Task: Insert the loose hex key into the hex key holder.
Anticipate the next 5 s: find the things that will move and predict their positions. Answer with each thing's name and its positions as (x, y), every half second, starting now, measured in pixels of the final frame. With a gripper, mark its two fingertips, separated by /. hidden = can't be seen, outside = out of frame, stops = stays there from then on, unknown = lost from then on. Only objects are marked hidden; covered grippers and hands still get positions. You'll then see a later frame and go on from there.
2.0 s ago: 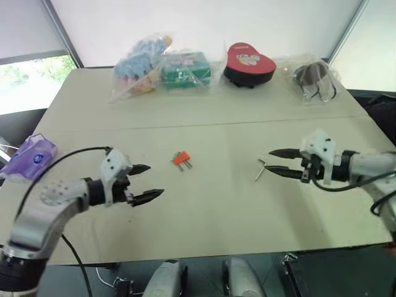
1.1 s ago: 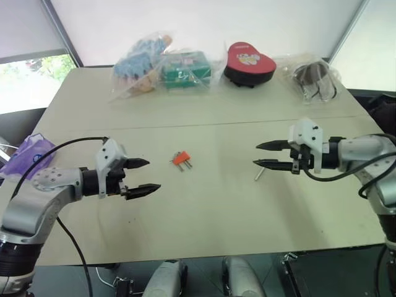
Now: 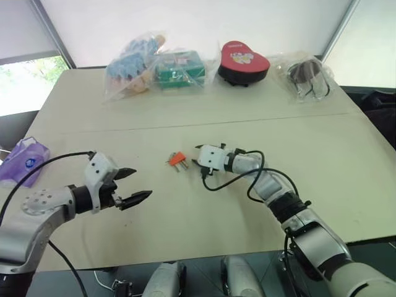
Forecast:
orange hex key holder: (178, 160) (171, 161) (170, 161) (169, 160) (166, 161) (165, 162) (161, 162) (165, 156) (192, 130) (190, 130) (189, 129)
left gripper: (137, 171)/(153, 191) (135, 169)/(152, 189) (134, 169)/(152, 189) (136, 169)/(153, 189) (136, 169)/(154, 189) (137, 170)/(155, 189) (136, 170)/(154, 190) (134, 164)/(152, 183) (137, 134)/(154, 150) (167, 125)/(180, 141) (188, 120)/(198, 134)
right gripper: (195, 147)/(191, 160) (178, 154)/(175, 167) (177, 156)/(174, 169) (175, 154)/(172, 166) (176, 152)/(172, 170) (176, 150)/(170, 171) (170, 151)/(164, 169) (172, 151)/(168, 161) (199, 125)/(197, 137) (197, 123)/(198, 136) (196, 121)/(198, 135)

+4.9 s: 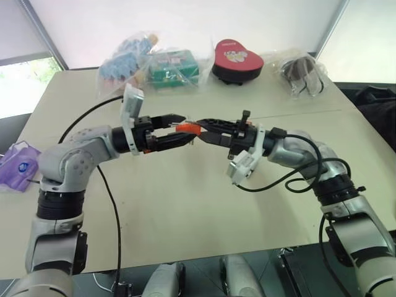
silver L-shaped hex key: (252, 168) (253, 168) (254, 168) (256, 169) (257, 169) (256, 169) (253, 168) (243, 137) (223, 108) (212, 100) (211, 102)
left gripper: (186, 118)/(197, 134) (195, 126)/(200, 132) (198, 129)/(201, 132) (197, 132)/(200, 134) (198, 133)/(200, 135) (199, 134)/(201, 136) (199, 135)/(202, 137) (202, 132)/(204, 134) (205, 129)/(208, 131) (205, 127)/(207, 130) (204, 126)/(206, 128)
right gripper: (196, 121)/(198, 135) (196, 121)/(198, 135) (211, 122)/(207, 138) (245, 127)/(231, 147) (260, 142)/(243, 164) (256, 145)/(244, 168) (252, 157)/(246, 166) (245, 125)/(245, 130) (225, 93)/(225, 98) (213, 85)/(212, 90) (212, 87)/(210, 92)

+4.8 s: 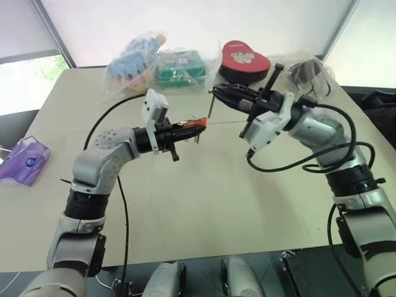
orange hex key holder: (195, 126) (195, 126) (196, 126) (196, 126) (197, 127) (197, 127) (198, 127) (198, 128) (204, 139) (211, 155) (215, 166)
silver L-shaped hex key: (212, 102) (209, 103) (207, 105) (207, 105) (208, 104) (208, 108) (208, 117) (208, 127) (213, 139) (219, 155) (222, 165)
left gripper: (204, 126)/(206, 128) (204, 126)/(206, 128) (204, 126)/(207, 128) (205, 126)/(208, 129) (205, 127)/(208, 129) (205, 127)/(209, 129) (206, 128)/(209, 130) (206, 129)/(209, 131) (212, 138)/(215, 140) (219, 153)/(222, 155) (223, 161)/(226, 163)
right gripper: (213, 87)/(212, 92) (210, 87)/(209, 92) (208, 88)/(206, 93) (208, 88)/(206, 93) (209, 87)/(208, 92) (210, 90)/(208, 97) (213, 97)/(209, 112) (215, 104)/(210, 128) (234, 115)/(225, 139) (253, 114)/(241, 137) (262, 115)/(247, 137)

